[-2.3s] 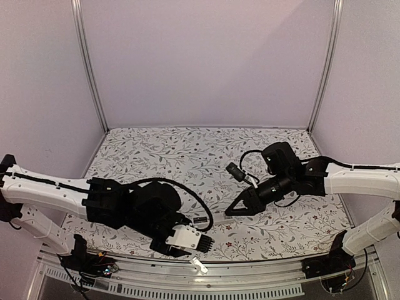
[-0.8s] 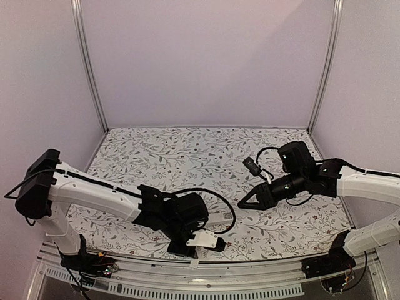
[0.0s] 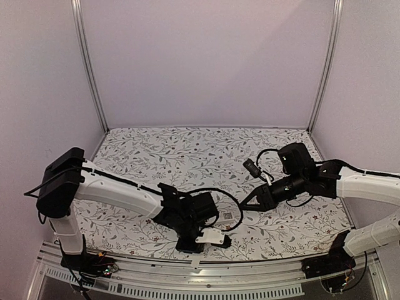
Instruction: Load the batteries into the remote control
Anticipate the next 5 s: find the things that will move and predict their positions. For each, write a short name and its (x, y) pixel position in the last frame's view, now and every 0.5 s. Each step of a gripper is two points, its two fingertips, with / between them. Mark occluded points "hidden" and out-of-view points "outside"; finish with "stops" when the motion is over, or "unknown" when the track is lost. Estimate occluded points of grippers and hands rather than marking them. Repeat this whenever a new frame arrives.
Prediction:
white battery cover: (196, 260) (197, 254) (202, 227) (205, 217) (208, 208) (211, 204) hidden hidden hidden hidden hidden
left gripper: (195, 253)/(200, 251) (195, 246)/(200, 244) (199, 222)/(204, 219) (201, 211)/(206, 208) (203, 200)/(207, 197) (198, 188)/(200, 185) (189, 170)/(189, 168) (204, 178)/(205, 173) (216, 186)/(220, 176) (220, 186)/(222, 177) (223, 184)/(224, 179)
right gripper: (239, 208)/(239, 206) (240, 208)/(239, 206) (230, 209)/(229, 206) (217, 209)/(215, 206) (205, 209)/(202, 206) (206, 209)/(204, 205) (225, 192)/(224, 189) (234, 204)/(233, 199) (229, 208)/(229, 201) (225, 209)/(227, 196) (220, 207)/(226, 178)

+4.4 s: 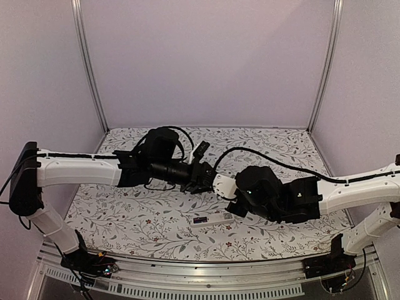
white battery cover: hidden hidden hidden (199, 204) (194, 206) (190, 207) (188, 209) (192, 211) (197, 209) (197, 212) (198, 213)
left gripper: (219, 187)/(222, 177) (222, 185)/(224, 178) (217, 186)/(218, 183) (194, 200)/(194, 197) (189, 202)/(189, 200) (186, 204)/(186, 201) (184, 206)/(184, 203) (189, 206)/(189, 204) (194, 204)/(194, 202) (193, 209)/(193, 206) (194, 209)/(194, 206)
right gripper: (227, 209)/(227, 201) (221, 208)/(227, 183) (220, 210)/(230, 174) (226, 209)/(235, 182) (216, 220)/(227, 201) (216, 226)/(224, 208) (215, 228)/(221, 212) (212, 225)/(219, 212) stops

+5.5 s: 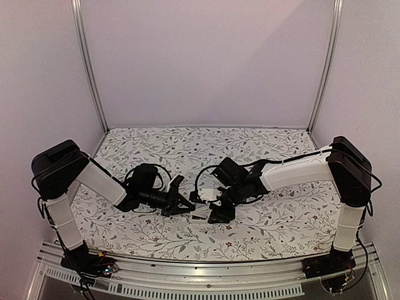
left gripper: (195, 209)/(195, 207) (195, 210)/(195, 207) (194, 212)/(194, 209) (194, 212)/(194, 209) (194, 212)/(194, 209) (193, 212)/(193, 209) (190, 212)/(190, 208) (191, 213)/(191, 210) (191, 215)/(191, 212) stops

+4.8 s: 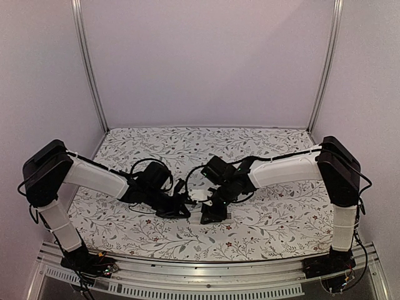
left gripper: (190, 216)/(190, 213) (190, 217)/(190, 214) (191, 217)/(191, 214) (191, 217)/(191, 214) (191, 217)/(192, 214) (191, 217)/(192, 214) (191, 217)/(192, 214) (192, 218)/(193, 215) (198, 215)/(200, 211) (203, 204)/(205, 200) (204, 211)/(210, 205)
right gripper: (201, 223)/(208, 214) (209, 217)/(211, 211) (226, 212)/(225, 209) (231, 216)/(230, 213) (231, 219)/(230, 216) (231, 219)/(230, 216) (231, 220)/(230, 217) (230, 219)/(230, 216) (231, 212)/(230, 208) (243, 183)/(242, 180) (257, 162)/(257, 159)

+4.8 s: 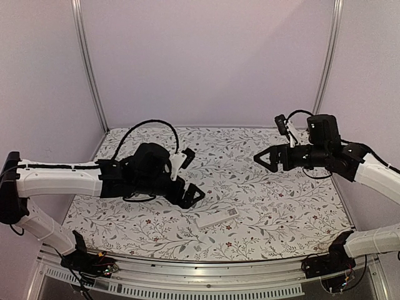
white remote control: (217, 218) (217, 218) (217, 218) (219, 203) (225, 172) (229, 170) (228, 171) (224, 173) (226, 203) (227, 214) (231, 215)
white battery cover: (205, 221) hidden hidden hidden (213, 184) hidden hidden hidden hidden hidden hidden
left gripper: (201, 199)/(204, 194) (207, 225)/(217, 217) (211, 227)/(220, 219) (217, 210)/(221, 201) (227, 179)/(224, 171) (231, 177)/(228, 169) (226, 175)/(224, 168) (201, 160)/(201, 156) (183, 166)/(182, 163) (173, 164)/(173, 162) (171, 168)/(171, 165)
right gripper: (254, 160)/(254, 157) (261, 165)/(260, 162) (264, 170)/(264, 168) (262, 171)/(262, 168) (254, 164)/(254, 159) (241, 162)/(243, 150) (230, 157)/(230, 150) (221, 158)/(221, 154) (216, 192)/(222, 187) (212, 204)/(221, 199) (216, 209)/(226, 202)

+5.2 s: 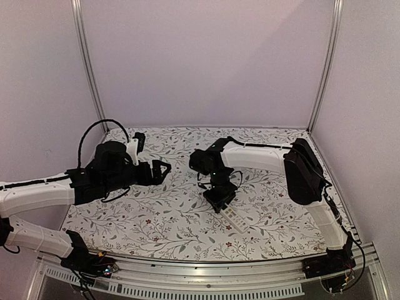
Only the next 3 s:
white remote control: (231, 217) (231, 217) (231, 217) (231, 217) (220, 224) (213, 225) (209, 226)
left gripper: (171, 167)/(171, 165) (172, 168)/(172, 166) (173, 170)/(173, 167) (174, 170)/(174, 167) (174, 169)/(174, 166) (178, 167)/(178, 164) (180, 166)/(180, 163)
right gripper: (217, 212)/(227, 204) (220, 205)/(228, 200) (244, 197)/(251, 196) (244, 216)/(250, 217) (228, 227)/(235, 228) (224, 230)/(231, 231) (221, 231)/(229, 232)

